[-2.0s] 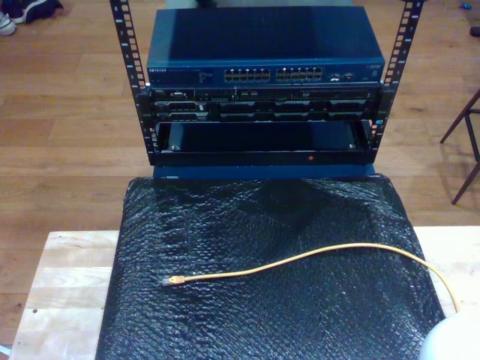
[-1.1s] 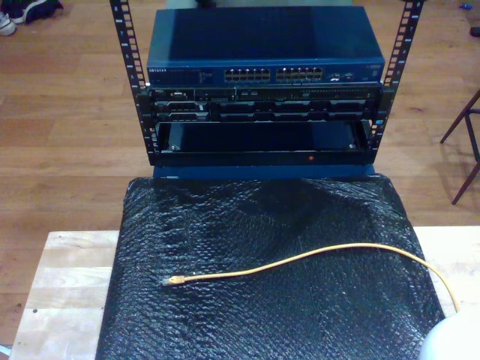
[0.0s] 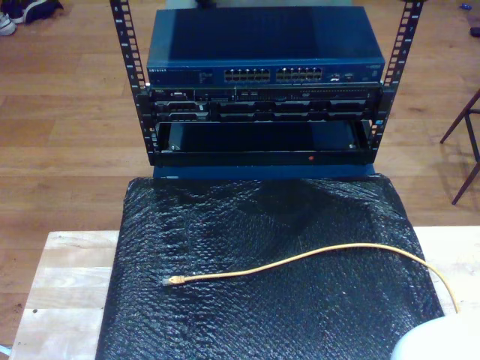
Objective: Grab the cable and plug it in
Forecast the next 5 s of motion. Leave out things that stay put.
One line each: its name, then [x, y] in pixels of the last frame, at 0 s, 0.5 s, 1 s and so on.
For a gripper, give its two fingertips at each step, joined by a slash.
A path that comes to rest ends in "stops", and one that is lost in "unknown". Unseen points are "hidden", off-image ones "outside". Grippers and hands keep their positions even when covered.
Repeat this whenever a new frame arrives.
robot's left gripper: outside outside outside outside outside [49, 348]/outside [58, 339]/outside [60, 333]/outside [63, 337]/outside stops
robot's right gripper: outside outside outside outside outside outside outside/[466, 169] [411, 203]/[398, 158] [357, 208]/[345, 166] [315, 218]/[303, 176] [262, 233]/[252, 192]

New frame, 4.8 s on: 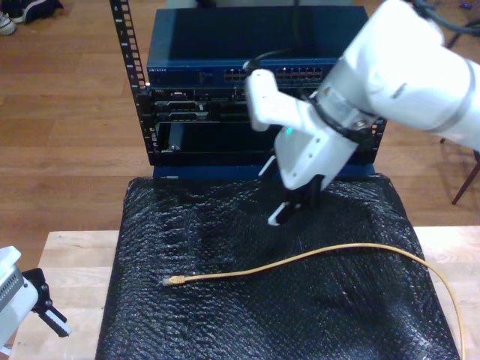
robot's left gripper: [62, 335]/outside [80, 332]/outside [91, 320]/outside [85, 312]/outside [83, 313]/outside [80, 316]/outside stops
robot's right gripper: [279, 222]/[270, 180] [246, 243]/[237, 202] [214, 287]/[204, 244] [208, 291]/[200, 249] [193, 300]/[185, 261] [193, 299]/[188, 262] [192, 293]/[188, 268] [194, 290]/[190, 267] [192, 288]/[190, 270] [191, 288]/[188, 274] [188, 289]/[187, 280]

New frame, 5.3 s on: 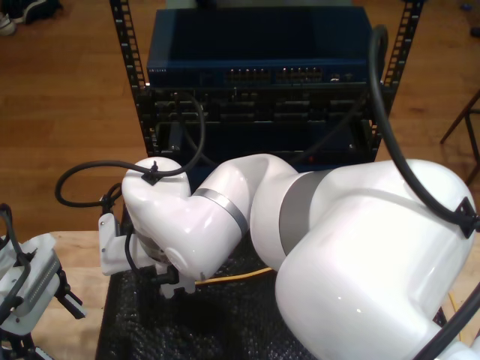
yellow ethernet cable: [338, 254] [341, 252] [362, 242] [374, 248] [379, 250] [388, 246] [387, 250] [384, 249] [383, 248] stops
robot's left gripper: [81, 317]/outside [82, 319]/outside [105, 303]/[81, 348] [177, 253]/[159, 294] [235, 209]/[224, 248] [247, 193]/[238, 233] [251, 172]/[242, 216] [254, 178]/[245, 218] [263, 178]/[253, 215] [263, 178]/[254, 213] [262, 179]/[255, 209]
robot's right gripper: [186, 291]/[185, 282] [185, 286]/[184, 279] [227, 242]/[227, 235] [271, 228]/[271, 222] [283, 220]/[283, 213] [296, 201]/[296, 194] [290, 209]/[290, 202] [283, 207]/[284, 200] [282, 206]/[282, 199] [281, 201]/[282, 194] [282, 200]/[282, 193]

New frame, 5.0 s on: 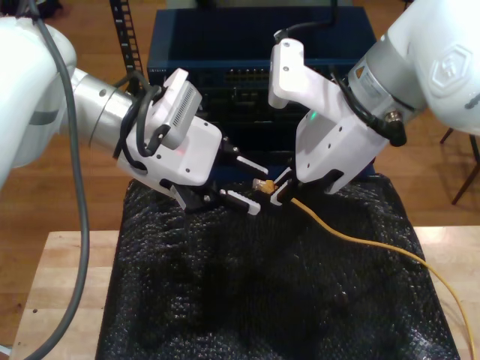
yellow ethernet cable: [383, 245] [383, 245] [383, 245] [383, 245] [383, 245] [383, 245] [383, 245] [383, 245] [378, 239] [371, 233] [363, 225]
robot's left gripper: [262, 179]/[254, 208] [258, 181]/[252, 205] [258, 183]/[254, 202] [257, 181]/[254, 195] [257, 185]/[254, 199] [258, 190]/[256, 199] [258, 190]/[257, 196] [258, 185]/[257, 190] [262, 171]/[260, 176] [258, 157]/[255, 160] [239, 147]/[236, 148]
robot's right gripper: [282, 200]/[282, 193] [283, 199]/[283, 192] [282, 200]/[283, 193] [282, 200]/[283, 193] [282, 201]/[282, 194] [282, 201]/[282, 194] [282, 200]/[283, 193] [288, 198]/[288, 151] [299, 176]/[293, 115] [309, 166]/[302, 94] [296, 155]/[289, 77]

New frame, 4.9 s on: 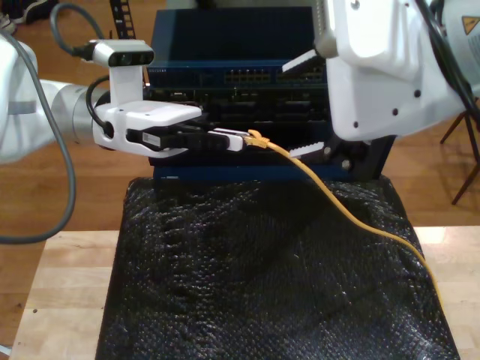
yellow ethernet cable: [364, 227] [360, 220] [358, 216] [357, 218] [357, 220] [356, 223] [356, 223] [357, 220] [358, 219] stops
robot's left gripper: [243, 149]/[239, 150] [236, 140]/[231, 141] [228, 136]/[222, 136] [227, 137]/[221, 137] [227, 138]/[221, 138] [225, 140]/[219, 140] stops
robot's right gripper: [300, 154]/[292, 77] [273, 150]/[267, 67] [274, 152]/[267, 72] [265, 157]/[255, 79] [255, 154]/[249, 85] [249, 154]/[244, 100] [242, 146]/[239, 104] [242, 144]/[239, 108] [241, 146]/[238, 114] [240, 145]/[238, 116] [239, 144]/[237, 118]

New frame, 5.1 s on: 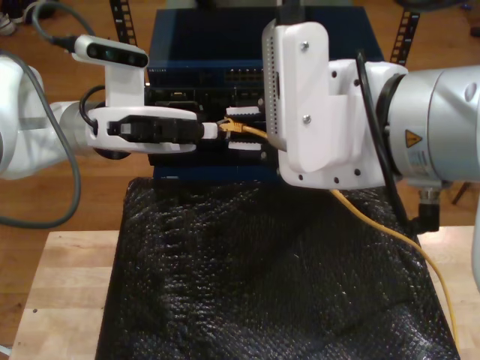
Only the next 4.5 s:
yellow ethernet cable: [361, 216] [361, 214] [364, 212] [367, 206] [369, 203] [376, 199] [412, 195] [417, 209] [416, 228] [415, 232]
robot's left gripper: [222, 142]/[216, 141] [222, 142]/[216, 141] [222, 142]/[216, 141] [225, 143]/[206, 141] [236, 131]/[185, 129] [214, 98]/[177, 101] [176, 135]/[163, 152] [119, 190]/[105, 228] [38, 303]/outside outside
robot's right gripper: [240, 143]/[238, 118] [241, 140]/[239, 117] [240, 142]/[238, 123] [239, 135]/[238, 125] [238, 133]/[237, 123] [263, 127]/[264, 117] [355, 145]/[357, 137] [359, 194]/[360, 188] [361, 218]/[361, 212] [361, 224]/[361, 218]

